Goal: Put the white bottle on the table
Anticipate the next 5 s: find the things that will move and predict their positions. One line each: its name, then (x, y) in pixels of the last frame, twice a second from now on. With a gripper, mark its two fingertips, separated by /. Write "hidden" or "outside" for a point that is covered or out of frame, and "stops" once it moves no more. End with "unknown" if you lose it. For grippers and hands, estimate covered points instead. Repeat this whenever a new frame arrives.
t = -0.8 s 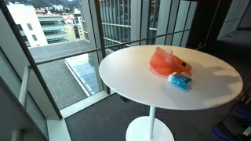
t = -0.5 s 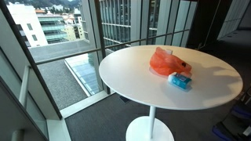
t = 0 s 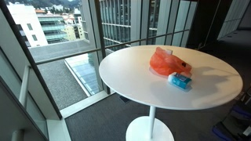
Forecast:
white bottle: (167, 59) (167, 59) (167, 59) (167, 59) (167, 59) (167, 59) (167, 59) (167, 59) (167, 59) (168, 59) (169, 52)
black robot gripper: outside (210, 9)/(225, 8) (206, 16)/(221, 15) (201, 22)/(216, 20) (194, 27)/(210, 25) (183, 37)/(198, 36) (174, 44)/(188, 43) (167, 48)/(180, 46) (165, 51)/(176, 48) (168, 52)/(173, 50) (170, 46)/(174, 44)

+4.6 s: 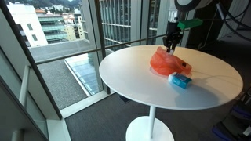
white bottle: (168, 59) (170, 51) (171, 42) (180, 39) (195, 40) (208, 47) (212, 53) (213, 56) stops
black robot gripper: (168, 52)/(173, 51) (170, 44)/(175, 42) (172, 35)/(177, 33) (181, 32)/(186, 30) (195, 33)/(200, 31) (207, 40)/(212, 38) (212, 47)/(217, 44) (212, 49)/(221, 46) (208, 48)/(224, 45) (204, 44)/(221, 41) (207, 36)/(223, 34)

